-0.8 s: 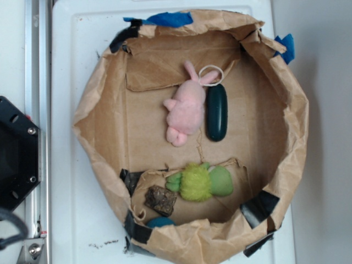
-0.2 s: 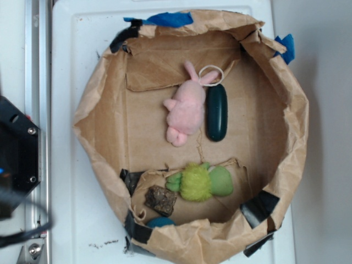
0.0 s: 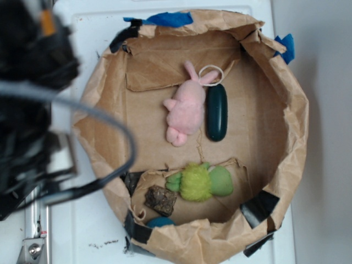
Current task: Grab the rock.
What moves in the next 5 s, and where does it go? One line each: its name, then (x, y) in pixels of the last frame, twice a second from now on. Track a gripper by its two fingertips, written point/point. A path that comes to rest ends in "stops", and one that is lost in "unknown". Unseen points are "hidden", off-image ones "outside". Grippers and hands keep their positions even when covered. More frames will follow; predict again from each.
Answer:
black robot gripper: (62, 151)/(55, 50) (104, 186)/(92, 111) (138, 187)/(126, 118) (170, 164)/(157, 95) (183, 165)/(171, 104) (182, 179)/(172, 125) (177, 194)/(166, 147) (171, 210)/(160, 168) (167, 217)/(157, 181) (165, 212)/(157, 182) (163, 208)/(157, 183)

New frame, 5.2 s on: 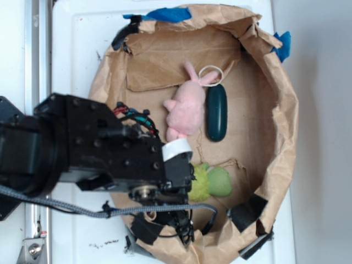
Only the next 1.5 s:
brown rock: hidden hidden (130, 109) (162, 66)
blue ball: hidden (160, 223) (198, 221) (228, 219)
black robot gripper: (163, 206)/(157, 180) (139, 185)/(136, 155) (123, 130)/(131, 91) (150, 87)/(163, 47)

